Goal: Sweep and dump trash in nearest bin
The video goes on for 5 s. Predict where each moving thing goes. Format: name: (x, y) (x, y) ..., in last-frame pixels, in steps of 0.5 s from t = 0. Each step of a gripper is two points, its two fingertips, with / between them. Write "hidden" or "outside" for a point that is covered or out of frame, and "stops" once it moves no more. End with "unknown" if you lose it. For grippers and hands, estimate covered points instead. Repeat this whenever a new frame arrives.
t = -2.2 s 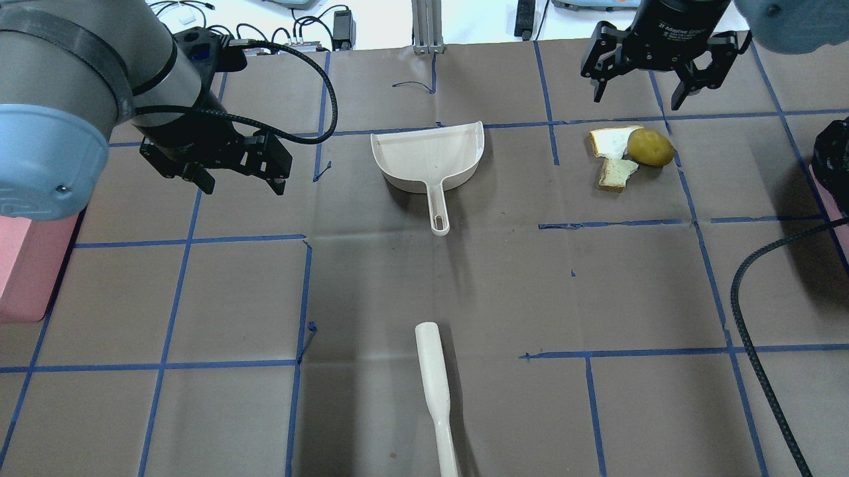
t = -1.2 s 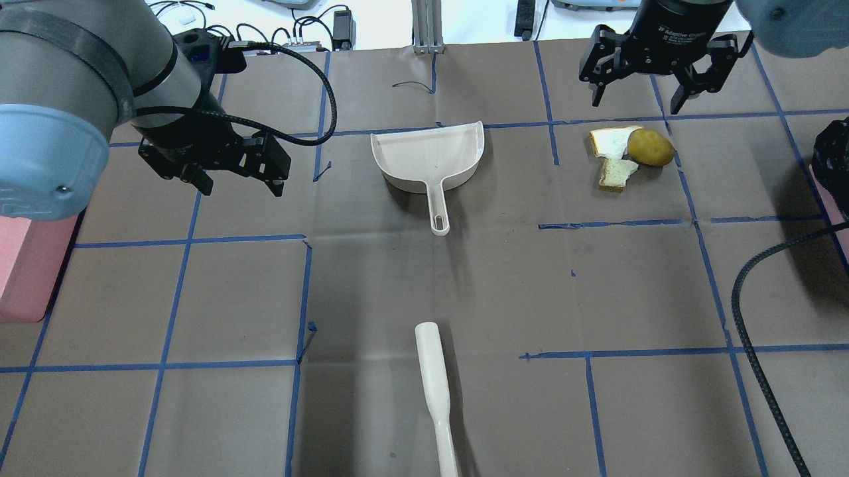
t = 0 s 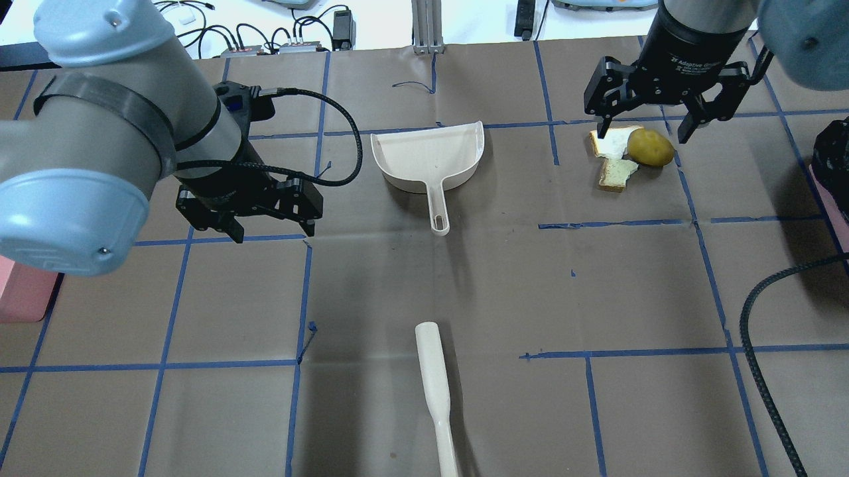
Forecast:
white hand brush with dark bristles: (436, 394) (436, 394) (436, 394) (436, 394) (436, 394) (436, 394) (436, 394) (436, 394) (436, 394) (441, 388) (430, 361)
robot's left gripper: (245, 238)/(310, 231) (307, 305)/(374, 294) (352, 351)/(416, 340) (385, 398)/(449, 387) (400, 436)/(463, 427) (406, 455)/(464, 443) (421, 460)/(474, 448) (422, 464)/(471, 453) (426, 476)/(470, 467) outside/(467, 476) (451, 469)/(469, 465)

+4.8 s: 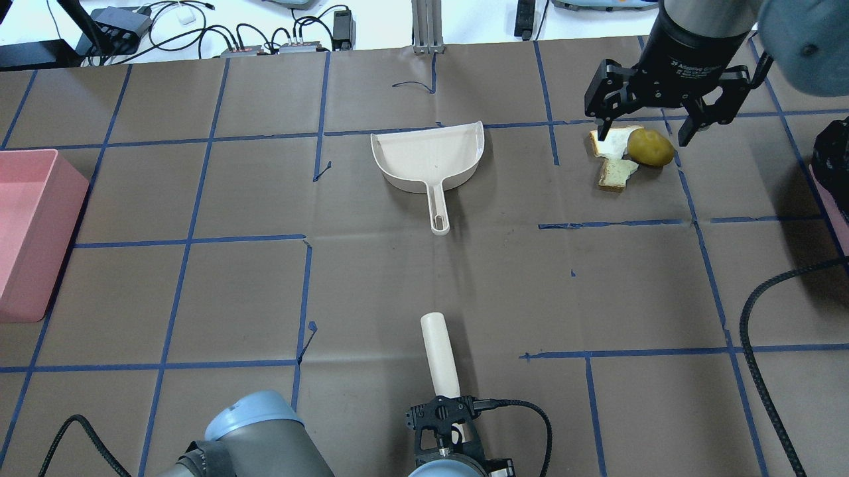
white hand brush with dark bristles: (446, 382) (408, 333) (371, 285) (325, 235) (277, 185) (270, 191) (280, 193) (278, 193) (270, 197) (273, 213) (278, 219)
robot's left gripper: (454, 474)/(471, 471) (427, 457)/(445, 453) (372, 394)/(392, 391) (305, 307)/(326, 306) (251, 254)/(271, 254) (243, 265)/(263, 266) (252, 262)/(272, 263) (253, 263)/(273, 263) (246, 266)/(266, 265) (254, 280)/(274, 278) (259, 285)/(278, 283)
robot's right gripper: (604, 136)/(678, 141) (604, 136)/(678, 141) (603, 134)/(677, 139) (595, 125)/(668, 129) (545, 109)/(612, 112) (462, 106)/(523, 106) (407, 126)/(463, 125) (393, 156)/(445, 153) (400, 177)/(449, 174) (406, 199)/(453, 196) (410, 197)/(456, 195)

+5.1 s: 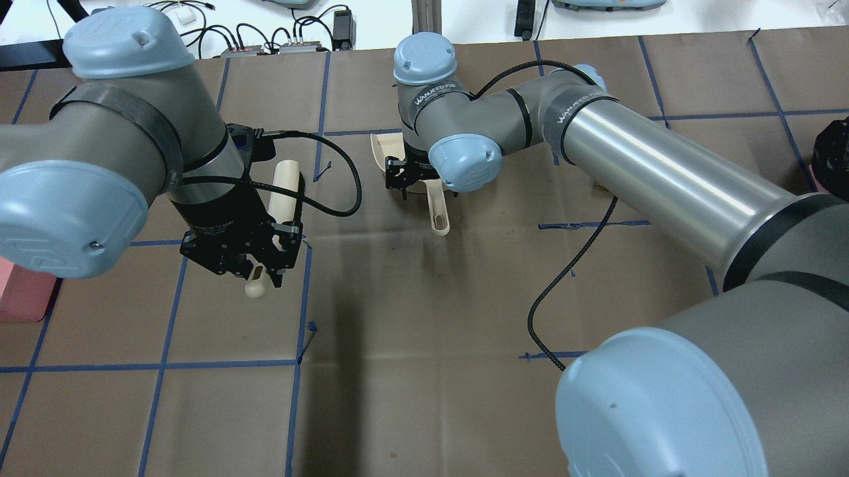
white hand brush with dark bristles: (279, 220) (279, 213) (279, 208) (279, 206) (279, 204) (284, 202) (326, 187) (387, 172) (416, 162) (458, 150) (511, 132)
white dustpan: (430, 160) (428, 162) (427, 156) (429, 126) (462, 101) (489, 91) (570, 84) (660, 78) (731, 100) (786, 124) (795, 135)
robot's left gripper: (259, 284)/(278, 282) (259, 277)/(278, 275) (258, 274)/(277, 272) (257, 272)/(276, 271) (258, 272)/(278, 270) (269, 265)/(288, 263) (332, 247)/(351, 247) (371, 240)/(389, 239) (388, 230)/(407, 229) (438, 208)/(456, 209) (485, 170)/(501, 173)
robot's right gripper: (410, 197)/(456, 194) (423, 200)/(444, 199) (426, 195)/(442, 194) (424, 165)/(441, 164) (450, 138)/(468, 138) (528, 121)/(549, 120) (613, 110)/(633, 105) (715, 104)/(732, 95) (825, 126)/(833, 113) outside outside

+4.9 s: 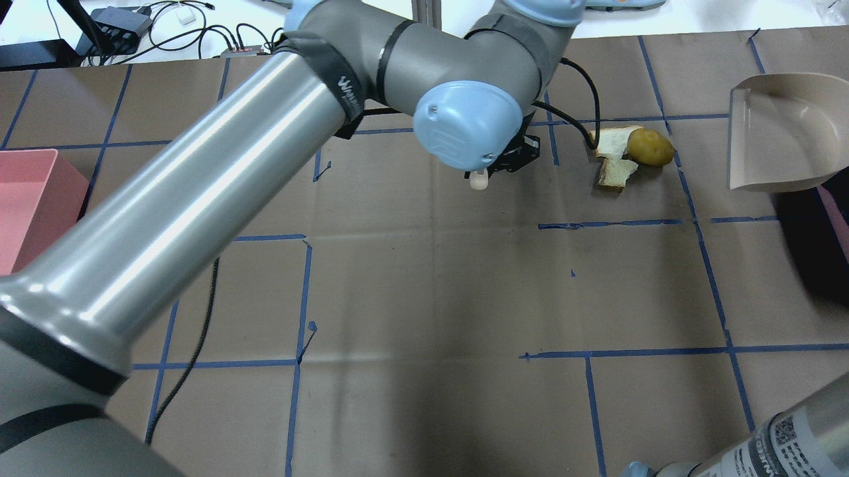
white hand brush with dark bristles: (500, 133) (572, 131) (585, 143) (580, 154) (584, 160) (599, 167) (633, 173) (678, 177) (692, 178) (676, 176) (630, 176)
white dustpan: (799, 133) (777, 147) (759, 156) (743, 154) (731, 158) (726, 161) (722, 160) (717, 158) (711, 155) stops
yellow-brown potato: (650, 147) (650, 147) (650, 147) (650, 147) hidden hidden hidden (726, 147) stops
triangular bread piece: (613, 142) (613, 142) hidden hidden hidden hidden hidden hidden hidden hidden (696, 142)
small squarish bread piece: (617, 174) (617, 174) (617, 174) hidden hidden hidden hidden hidden hidden hidden (692, 187)
robot's left gripper: (471, 174)/(487, 177) (552, 171)/(568, 173) (569, 182)/(584, 184) (570, 192)/(584, 194) (572, 201)/(585, 204) (596, 214)/(610, 215) (628, 227)/(643, 227) (678, 237)/(695, 235) (714, 240)/(731, 236) (689, 230)/(706, 226) (638, 209)/(655, 206)
robot's right gripper: outside outside (844, 143)/(837, 129) (824, 146)/(819, 132) (806, 153)/(801, 139) (800, 150)/(795, 137) (795, 149)/(790, 135) (791, 147)/(785, 133) (785, 145)/(779, 131) (782, 143)/(777, 130) (779, 142)/(774, 128)

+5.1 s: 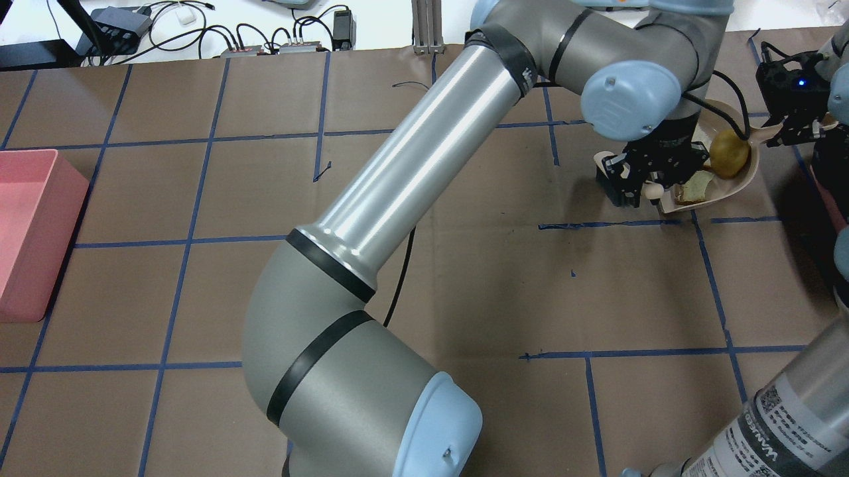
white hand brush with dark bristles: (625, 176) (581, 179) (547, 195) (516, 214) (491, 239) (468, 266) (457, 292) (451, 303) (446, 313) (444, 321) (445, 331)
white dustpan: (706, 154) (698, 148) (696, 140) (700, 132) (724, 118) (749, 106) (795, 107) hidden hidden hidden hidden
yellow-brown potato: (728, 152) (726, 149) (724, 143) (730, 137) (757, 127) (782, 117) (820, 123) hidden hidden hidden hidden
triangular bread piece: (696, 142) (692, 138) (690, 133) (694, 125) (713, 114) (733, 102) (774, 103) hidden hidden hidden hidden
small squarish bread piece: (692, 187) (689, 182) (686, 175) (690, 167) (710, 159) (724, 146) (757, 143) hidden hidden hidden hidden
robot's left gripper: (631, 203)/(648, 200) (588, 173)/(605, 170) (550, 191)/(568, 189) (514, 217)/(532, 214) (487, 245)/(504, 241) (469, 271)/(487, 266) (462, 322)/(480, 318) (459, 353)/(476, 351) (438, 339)/(455, 338) (436, 360)/(453, 358) (440, 366)/(454, 364)
robot's right gripper: (778, 141)/(773, 127) (774, 137)/(770, 123) (769, 134)/(765, 120) (781, 126)/(776, 112) (813, 117)/(806, 101) (845, 112)/(840, 94) outside outside outside outside outside

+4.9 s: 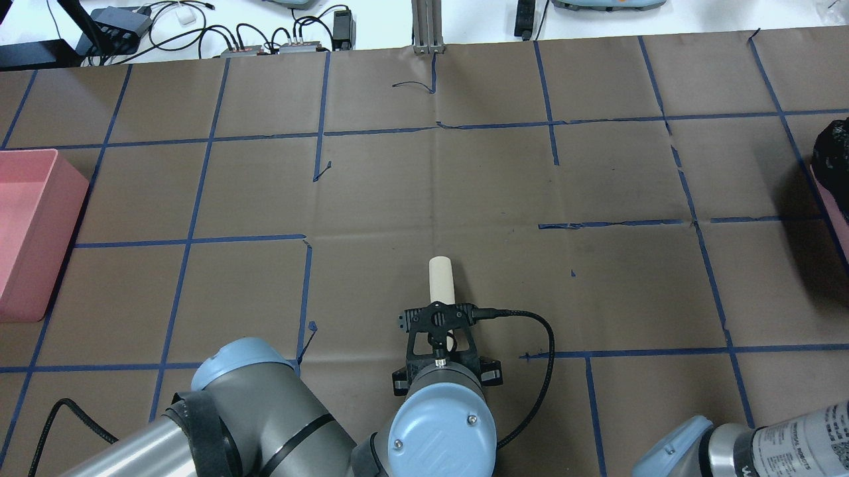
white hand brush with dark bristles: (446, 331) (434, 327) (392, 326) (382, 332) (374, 337) stops
robot's left gripper: (440, 365)/(454, 364) (429, 368)/(463, 364) (427, 363)/(466, 359) (418, 329)/(474, 325) (375, 273)/(437, 272) (270, 232)/(334, 234) (210, 231)/(277, 234) (199, 236)/(271, 239) (191, 241)/(265, 245) (188, 243)/(263, 246) (183, 254)/(259, 255)

